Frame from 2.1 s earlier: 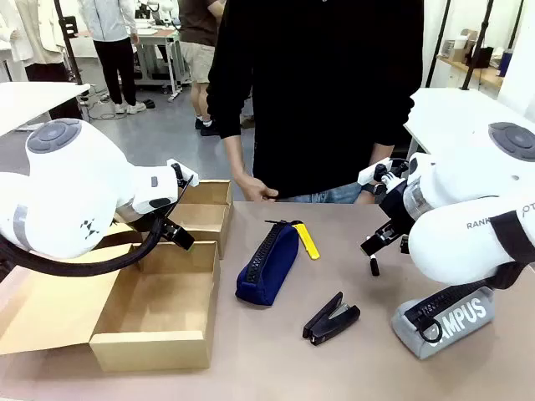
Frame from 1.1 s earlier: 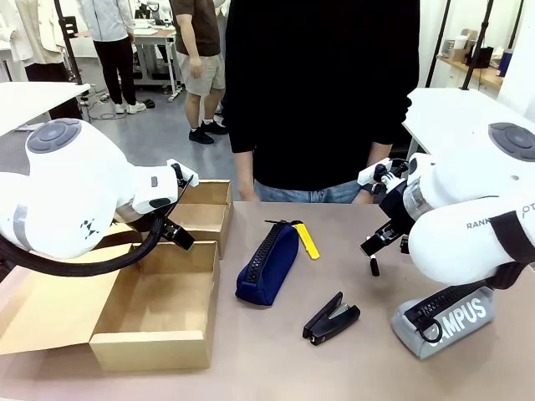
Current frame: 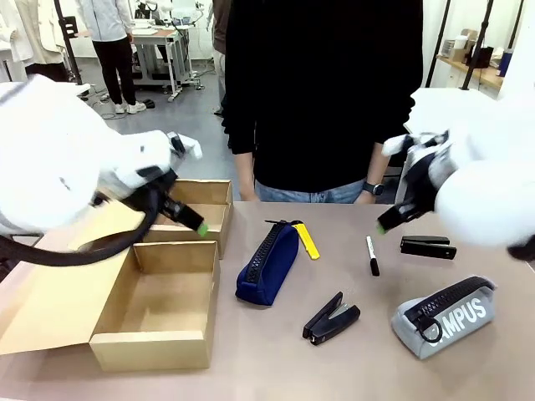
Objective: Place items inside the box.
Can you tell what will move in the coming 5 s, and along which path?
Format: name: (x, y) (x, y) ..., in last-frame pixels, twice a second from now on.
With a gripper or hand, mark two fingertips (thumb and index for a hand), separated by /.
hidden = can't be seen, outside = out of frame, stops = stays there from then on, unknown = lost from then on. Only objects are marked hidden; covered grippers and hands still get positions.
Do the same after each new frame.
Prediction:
grey pencil case: (444, 317) (444, 317) (444, 317) (444, 317) (444, 317) (444, 317) (439, 308) (412, 264) (339, 231) (254, 201) (185, 182)
hand on the left: (261, 203)/(253, 214) (261, 204)/(253, 216) (260, 204)/(253, 216) (260, 204)/(252, 216) (258, 203)/(251, 214) (256, 202)/(249, 213) (255, 200)/(247, 211) (262, 199)/(252, 206) (240, 186)/(226, 190) (210, 171)/(193, 170) (186, 165)/(168, 160)
hand on the right: (353, 205)/(359, 216) (353, 205)/(358, 216) (351, 203)/(356, 213) (350, 201)/(355, 210) (357, 204)/(362, 213) (401, 246)/(415, 269) (414, 288)/(430, 322) (392, 243)/(396, 268) (362, 213)/(363, 232) (330, 188)/(329, 201) (313, 175)/(312, 184)
robot's left gripper: (205, 232)/(179, 216) (79, 167)/(71, 177) outside outside outside stops
robot's right gripper: (414, 215)/(381, 228) (528, 202)/(509, 173) outside outside outside outside outside outside outside (445, 235)/(416, 196) (329, 276)/(293, 244)

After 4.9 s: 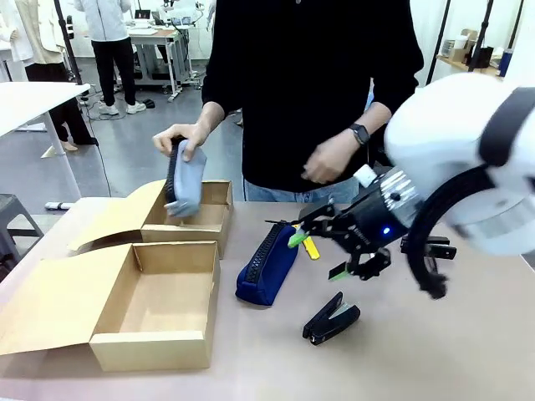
grey pencil case: (186, 177) (181, 203) (181, 209) stops
navy blue pencil case: (267, 263) (267, 263) (267, 263) (267, 263) (267, 263) (267, 263) (266, 262) (261, 260) (254, 260) (235, 264) (216, 269)
black stapler: (428, 247) (428, 247) (428, 247) (428, 247) (428, 247) (428, 247) (428, 247) (428, 247) (427, 247) (423, 243) (420, 240)
hand on the left: (186, 159)/(167, 154) (185, 191)/(169, 185) (195, 199)/(166, 196) (231, 174)/(224, 180) (228, 197)/(222, 207) (226, 198)/(219, 208) (228, 200)/(221, 210) (236, 201)/(230, 211) (243, 203)/(237, 213) outside outside
hand on the right: (304, 167)/(303, 176) (347, 205)/(352, 213) (344, 206)/(349, 216) (341, 206)/(346, 216) (339, 206)/(345, 216) (340, 206)/(346, 216) (353, 207)/(361, 217) (383, 208)/(396, 221) (407, 213)/(426, 226) (413, 230)/(435, 237) (419, 246)/(443, 248)
robot's right gripper: (328, 277)/(292, 244) (339, 274)/(302, 244) (316, 260)/(272, 244) (281, 261)/(242, 247) (276, 270)/(241, 257) (276, 272)/(248, 262) (264, 271)/(256, 268) (263, 269)/(258, 267) (252, 268)/(248, 267) (263, 302)/(257, 302) (215, 276)/(210, 274)

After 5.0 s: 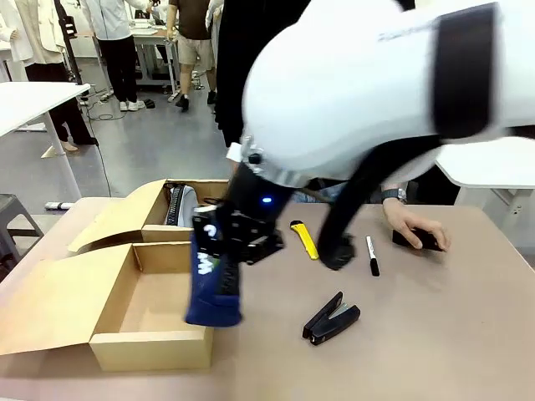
navy blue pencil case: (216, 269) (185, 283) (154, 298) (146, 302) (155, 300) (159, 298) (156, 296) stops
black stapler: (420, 240) hidden hidden hidden hidden hidden hidden hidden (207, 219) stops
hand on the left: outside outside (239, 170)/(227, 177) (232, 180)/(220, 187) (219, 198)/(208, 203) (214, 207)/(203, 212) (226, 197)/(213, 206) (226, 192)/(217, 202) outside (228, 199)/(220, 209) (234, 199)/(226, 209)
hand on the right: (419, 246)/(443, 248) outside outside outside outside outside outside outside (337, 206)/(343, 216) outside (342, 204)/(347, 214)
robot's right gripper: (215, 276)/(210, 274) (149, 277)/(145, 276) (135, 297)/(130, 296) (151, 307)/(146, 307) (159, 311)/(155, 311) (172, 312)/(148, 311) (169, 305)/(141, 302) (179, 296)/(132, 290) (228, 256)/(175, 249) (383, 269)/(336, 247) (375, 257)/(329, 234)

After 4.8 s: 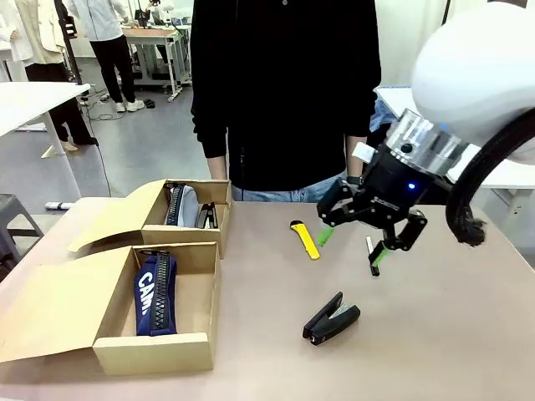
white marker with black cap: (372, 256) (372, 256) (372, 256) (372, 255) (359, 222) (290, 161) (224, 195) (196, 213) (195, 218) hidden hidden
hand on the left: (229, 199)/(222, 209) (242, 200)/(234, 210) (250, 200)/(242, 211) (253, 200)/(246, 209) (262, 199)/(252, 205) (292, 156)/(293, 177) (220, 174)/(226, 190) (195, 195)/(197, 205) (201, 215)/(193, 219) (201, 218)/(193, 221) (210, 212)/(202, 217)
hand on the right: (342, 206)/(348, 216) (341, 203)/(347, 213) (349, 214)/(358, 225) (364, 242)/(378, 258) (359, 226)/(371, 243) (289, 158)/(293, 170) (315, 184)/(317, 192) (336, 198)/(339, 207) (351, 205)/(356, 214) outside outside
robot's right gripper: (369, 263)/(321, 243) (442, 227)/(413, 188) outside outside outside outside (442, 217)/(440, 184) (370, 264)/(361, 263) (349, 279)/(348, 294) (317, 285)/(337, 321) (320, 300)/(340, 338)

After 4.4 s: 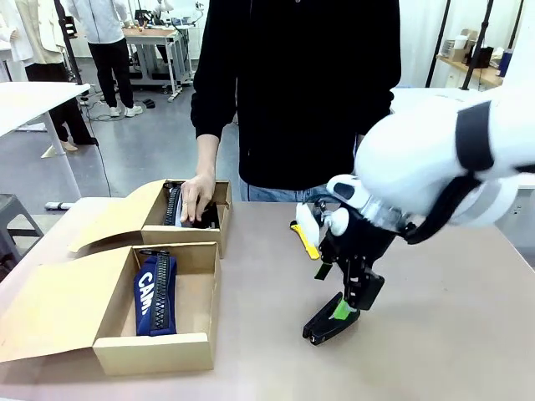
black stapler: (331, 320) (332, 322) (332, 324) (332, 326) (327, 324) (311, 314) (304, 307) (304, 308) (259, 300) (184, 289) (190, 282)
hand on the left: (199, 219)/(191, 221) (208, 213)/(200, 218) (217, 208)/(210, 214) (226, 202)/(219, 211) (229, 199)/(222, 209) (228, 198)/(221, 208) (239, 200)/(232, 209) (246, 200)/(239, 209) (243, 195)/(237, 205) (266, 163)/(263, 176) (234, 181)/(229, 191)
hand on the right: outside outside outside outside (338, 205)/(344, 215) outside outside outside (303, 232)/(313, 248) outside outside
robot's right gripper: (319, 281)/(335, 316) (318, 297)/(339, 335) (322, 308)/(340, 345) (327, 327)/(332, 337) (328, 329)/(330, 334) (305, 310)/(302, 324) (304, 309)/(300, 323) (303, 309)/(299, 322) (264, 302)/(256, 312) (186, 293)/(164, 296) (206, 279)/(185, 283)

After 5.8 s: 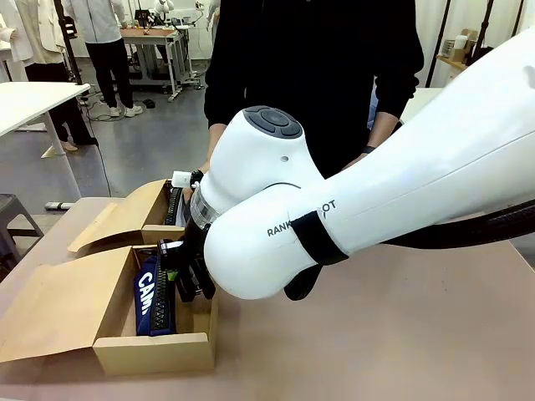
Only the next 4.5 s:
black stapler: (191, 278) (182, 313) stops
cardboard box with hinged lid: (160, 218) (160, 218) (160, 218) (160, 218) (160, 218) (160, 218) (158, 212) (153, 201) (185, 201) (186, 211)
hand on the left: (202, 206)/(192, 211) (212, 193)/(201, 198) (225, 192)/(217, 201) (229, 198)/(221, 208) (229, 196)/(221, 206) (213, 184)/(204, 190) (171, 159)/(164, 170) (130, 131)/(132, 155) (176, 123)/(164, 132) (223, 168)/(213, 165)
hand on the right: (325, 192)/(328, 201) outside outside outside (331, 202)/(337, 209) (264, 185)/(264, 194) (162, 176)/(157, 195) (94, 180)/(89, 211) (164, 155)/(142, 168) (211, 192)/(211, 207)
robot's right gripper: (206, 270)/(166, 274) (205, 270)/(160, 272) (205, 269)/(159, 268) (298, 245)/(266, 230) (457, 248)/(457, 220) outside (527, 293)/outside stops

